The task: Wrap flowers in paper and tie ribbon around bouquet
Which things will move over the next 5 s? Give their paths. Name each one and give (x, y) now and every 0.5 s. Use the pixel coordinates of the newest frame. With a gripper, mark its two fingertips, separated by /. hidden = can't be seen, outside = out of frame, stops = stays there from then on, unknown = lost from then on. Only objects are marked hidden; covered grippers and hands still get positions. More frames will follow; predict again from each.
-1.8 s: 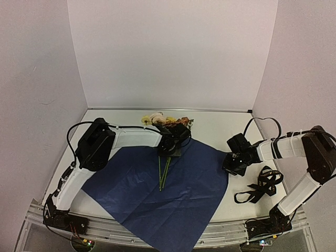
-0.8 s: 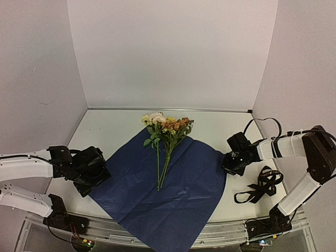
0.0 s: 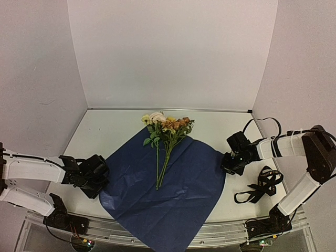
left gripper: (97, 192)/(100, 188) (98, 184)/(101, 182) (90, 185)/(104, 175) (89, 172)/(111, 161) (89, 155)/(116, 146) (123, 152)/(148, 148) (150, 154)/(166, 153) (163, 157)/(169, 157) (163, 158)/(168, 158) (161, 159)/(167, 159) (160, 161)/(166, 160)
right gripper: (223, 168)/(226, 171) (223, 169)/(226, 172) (223, 170)/(236, 173) (222, 175)/(237, 177) (220, 180)/(235, 180) (219, 178)/(233, 179) (219, 177)/(231, 178) (218, 178)/(228, 179) stops

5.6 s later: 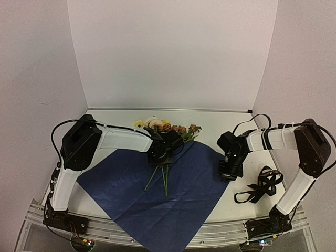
blue wrapping paper: (159, 186) (159, 186) (159, 186) (158, 186) (158, 186) (158, 186) (158, 186) (157, 186) (156, 184) (154, 178) (153, 173)
left gripper: (159, 162)/(165, 162) (142, 161)/(166, 156) (125, 169)/(149, 162) (118, 172)/(141, 164) (116, 171)/(139, 162) (107, 171)/(130, 162) (103, 172)/(125, 162) (103, 172)/(127, 163) (105, 169)/(129, 161) (117, 153)/(132, 146) (130, 139)/(135, 133)
right gripper: (221, 180)/(226, 181) (213, 176)/(224, 178) (204, 208)/(212, 214) (187, 228)/(194, 236) (182, 231)/(189, 239) (195, 222)/(199, 230) (205, 212)/(207, 221) (204, 207)/(207, 217) (200, 214)/(203, 218) (200, 200)/(204, 204) (199, 183)/(202, 184)

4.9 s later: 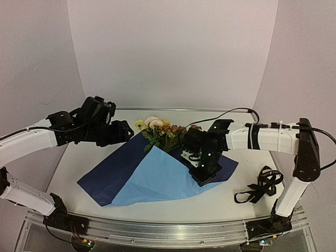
left gripper: (128, 139)/(133, 133) (135, 150)/(140, 145) (139, 162)/(143, 159) (140, 171)/(144, 167) (141, 179)/(145, 176) (142, 180)/(146, 177) (142, 177)/(146, 174) (134, 167)/(138, 162) (133, 176)/(137, 172) (135, 192)/(140, 189) (133, 195)/(137, 193)
right gripper: (200, 184)/(203, 185) (200, 183)/(203, 184) (198, 180)/(203, 180) (194, 173)/(201, 173) (190, 167)/(199, 166) (192, 171)/(199, 171) (196, 178)/(199, 178) (200, 178)/(204, 179) stops

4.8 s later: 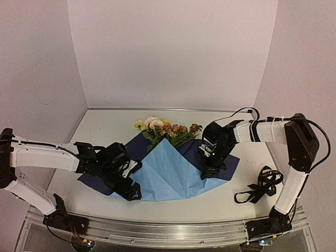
left gripper: (136, 199)/(141, 197) (130, 191)/(133, 189) (128, 181)/(131, 179) (127, 179)/(130, 177) (124, 183)/(128, 181) (123, 185)/(127, 184) (123, 185)/(127, 184) (118, 185)/(124, 182) (96, 185)/(111, 173) (83, 186)/(101, 172) (85, 189)/(96, 180)

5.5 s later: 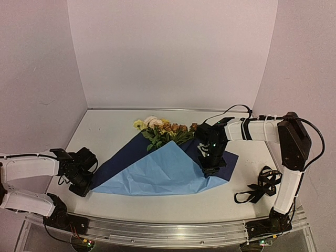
left gripper: (88, 192)/(90, 189) (80, 188)/(90, 177) (95, 180)/(109, 170) (115, 171)/(133, 165) (125, 174)/(133, 172) (125, 176)/(130, 175) (125, 175)/(130, 174) (124, 174)/(129, 173) (123, 173)/(129, 172) (125, 182)/(137, 182) (127, 192)/(146, 192)
right gripper: (204, 176)/(207, 177) (204, 178)/(207, 178) (202, 177)/(206, 178) (201, 176)/(204, 176) (200, 178)/(214, 174) (206, 189)/(222, 184) (207, 192)/(221, 189) (205, 192)/(214, 190) (202, 192)/(207, 191) stops

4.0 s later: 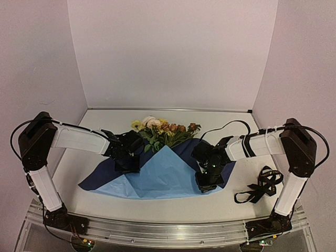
left gripper: (123, 173)/(129, 172) (125, 183)/(138, 182) (126, 192)/(145, 192) (113, 197)/(128, 192) (100, 201)/(110, 192) (92, 186)/(108, 175) (126, 177)/(138, 172) (153, 179)/(161, 177) (163, 184)/(170, 180) (173, 188)/(179, 183) (179, 194)/(184, 190)
right gripper: (202, 192)/(207, 191) (202, 192)/(207, 191) (202, 192)/(207, 191) (202, 192)/(207, 191) (202, 192)/(207, 191) (202, 192)/(207, 191) (208, 192)/(217, 193) (212, 191)/(224, 193) (214, 190)/(223, 192) (216, 188)/(222, 191) (217, 187)/(220, 190)

